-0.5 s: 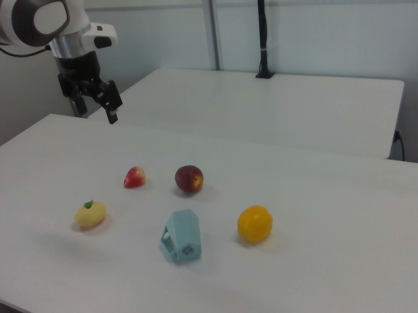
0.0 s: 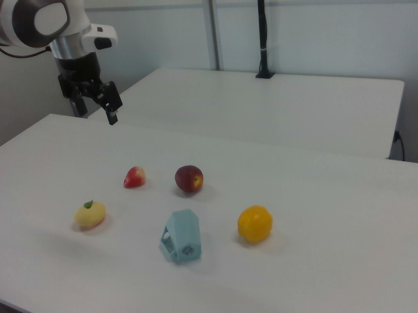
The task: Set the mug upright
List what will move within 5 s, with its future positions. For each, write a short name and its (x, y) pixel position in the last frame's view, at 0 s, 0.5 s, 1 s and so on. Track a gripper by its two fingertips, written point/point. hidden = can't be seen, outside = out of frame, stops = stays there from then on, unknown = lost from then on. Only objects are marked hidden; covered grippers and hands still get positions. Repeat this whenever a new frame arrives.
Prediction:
gripper: (114, 123)/(87, 116) (114, 123)/(87, 116) (115, 125)/(88, 117) (121, 131)/(95, 125) (121, 127)/(96, 120) (121, 139)/(113, 128) (146, 166)/(144, 158) (171, 197)/(176, 189) (181, 207)/(185, 198) (179, 227)/(182, 220) (185, 237)/(185, 234)

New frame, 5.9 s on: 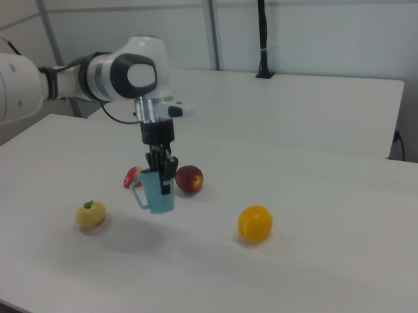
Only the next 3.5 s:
light blue mug: (155, 190) (150, 187) (147, 188) (152, 199) (155, 205) (155, 203) stops
gripper: (169, 196)/(167, 195) (150, 171)/(147, 170) (165, 190)/(162, 190) (171, 203)/(168, 203) (179, 205)/(162, 204) (157, 151)/(128, 145) (107, 111)/(81, 102) (105, 114)/(78, 105)

